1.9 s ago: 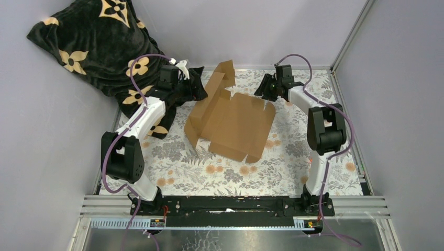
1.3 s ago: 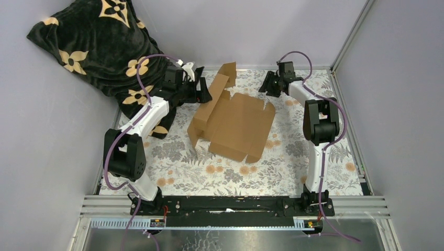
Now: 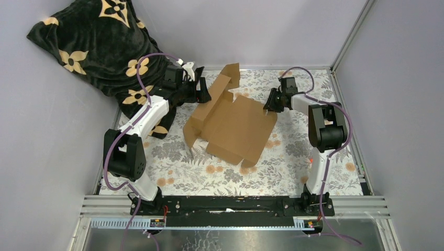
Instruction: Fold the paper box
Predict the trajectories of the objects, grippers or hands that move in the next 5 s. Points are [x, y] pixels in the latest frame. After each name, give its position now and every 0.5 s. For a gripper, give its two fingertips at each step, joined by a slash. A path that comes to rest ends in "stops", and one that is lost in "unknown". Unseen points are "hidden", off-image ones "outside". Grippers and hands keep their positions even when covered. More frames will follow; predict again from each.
brown cardboard box: [229, 121] [227, 126] [226, 127] [226, 127] [227, 127] [227, 127] [227, 128] [222, 126] stops
robot's right gripper: [264, 108]/[269, 110] [265, 124]/[270, 126] [265, 101]/[273, 104] [268, 82]/[272, 88] [257, 72]/[260, 78] [243, 88]/[246, 92] [244, 83]/[247, 87] [244, 85]/[247, 88] [247, 83]/[250, 86] [253, 87]/[256, 91] [252, 87]/[253, 90]

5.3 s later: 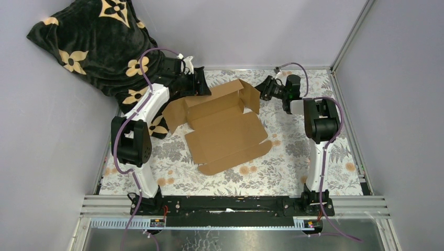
brown cardboard box: [219, 126] [218, 126] [219, 125] [219, 125] [219, 125] [221, 125] [225, 125] [228, 122] [230, 118] stops
robot's left gripper: [196, 93]/[209, 92] [196, 93]/[210, 92] [197, 89]/[210, 89] [197, 89]/[210, 88] [197, 89]/[210, 89] [199, 92]/[212, 91] [202, 94]/[215, 94] [205, 95]/[217, 95] [206, 93]/[215, 91] [200, 91]/[209, 88] [200, 91]/[209, 88]
robot's right gripper: [248, 91]/[250, 93] [251, 95]/[254, 97] [253, 97]/[257, 100] [254, 94]/[257, 97] [253, 98]/[256, 100] [244, 99]/[248, 100] [242, 98]/[247, 97] [238, 91]/[242, 89] [230, 89]/[234, 86] [233, 95]/[237, 94] [248, 77]/[254, 78]

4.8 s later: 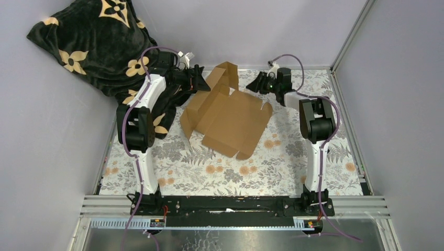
brown cardboard box: [227, 116] [225, 120] [222, 126] [220, 132] [221, 138] [223, 144] [222, 144] stops
robot's left gripper: [200, 91]/[209, 88] [200, 91]/[209, 88] [202, 100]/[211, 96] [200, 109]/[210, 106] [204, 120]/[214, 117] [206, 113]/[216, 111] [203, 111]/[213, 107] [203, 111]/[213, 107] [203, 111]/[213, 107] [201, 106]/[210, 102] [200, 106]/[210, 101]
robot's right gripper: [246, 87]/[251, 88] [249, 89]/[255, 91] [251, 100]/[257, 101] [252, 118]/[257, 119] [254, 136]/[260, 136] [261, 108]/[268, 110] [261, 91]/[266, 94] [249, 91]/[253, 92] [245, 101]/[249, 102] [245, 96]/[248, 97] [245, 103]/[249, 104]

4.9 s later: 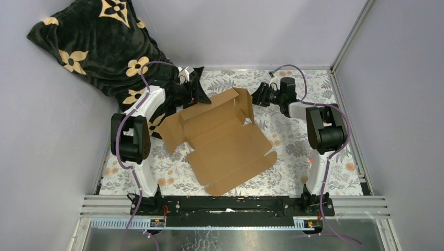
brown cardboard box: [219, 142] [219, 142] [220, 143] [222, 144] [226, 140] [231, 135] [233, 132] [234, 131] [235, 130] [233, 132] [228, 144]
robot's left gripper: [200, 106]/[210, 101] [200, 106]/[210, 101] [202, 108]/[211, 104] [205, 111]/[214, 107] [207, 112]/[216, 108] [209, 108]/[216, 103] [209, 104]/[216, 99] [210, 105]/[216, 100] stops
robot's right gripper: [245, 100]/[248, 101] [245, 103]/[248, 103] [238, 110]/[241, 108] [237, 112]/[242, 109] [234, 108]/[238, 105] [228, 104]/[233, 100] [227, 103]/[231, 99] [225, 102]/[229, 98] [225, 98]/[226, 97] [224, 97]/[224, 97] [228, 107]/[228, 107]

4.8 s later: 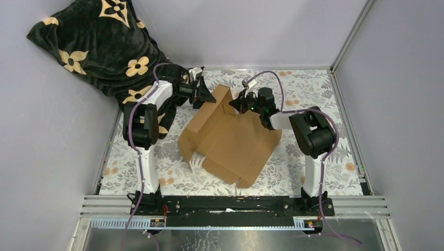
brown cardboard box: [230, 139] [225, 154] [224, 164] [223, 167] [222, 167] [223, 167] [223, 167] [222, 164] [220, 162] [217, 160] [215, 158]
robot's left gripper: [210, 106]/[215, 100] [212, 113]/[217, 107] [221, 119]/[228, 116] [224, 112]/[230, 109] [224, 117]/[231, 114] [225, 120]/[232, 117] [226, 120]/[232, 117] [225, 118]/[231, 115] [224, 116]/[231, 113] [225, 115]/[231, 113] [222, 113]/[228, 111]
robot's right gripper: [230, 103]/[230, 103] [231, 118]/[231, 118] [237, 127]/[237, 127] [238, 129]/[238, 129] [233, 127]/[234, 127] [231, 132]/[234, 130] [231, 128]/[233, 126] [231, 123]/[231, 122] [232, 120]/[232, 120] [232, 119]/[233, 119] [229, 118]/[230, 117]

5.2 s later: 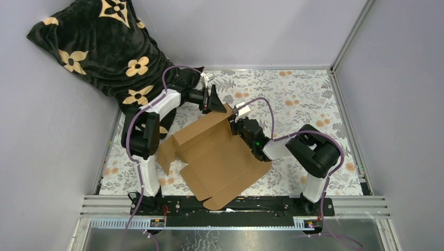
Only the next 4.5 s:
brown cardboard box: [214, 157] [213, 153] [215, 151] [219, 148] [220, 144] [220, 143] [224, 143] [229, 143] [233, 142] [236, 142]
robot's left gripper: [220, 113]/[226, 110] [213, 109]/[219, 104] [209, 110]/[216, 103] [217, 116]/[224, 109] [217, 112]/[224, 106] [217, 111]/[224, 106] [217, 112]/[224, 105] [199, 99]/[206, 93] [176, 106]/[186, 99] [172, 121]/[179, 114]
robot's right gripper: [229, 118]/[230, 117] [234, 116]/[235, 115] [236, 116]/[237, 116] [236, 110]/[237, 110] [237, 107]/[238, 107] [237, 106]/[238, 106] [244, 106]/[245, 106] [255, 113]/[256, 112] [261, 114]/[262, 113] [261, 113]/[261, 113]

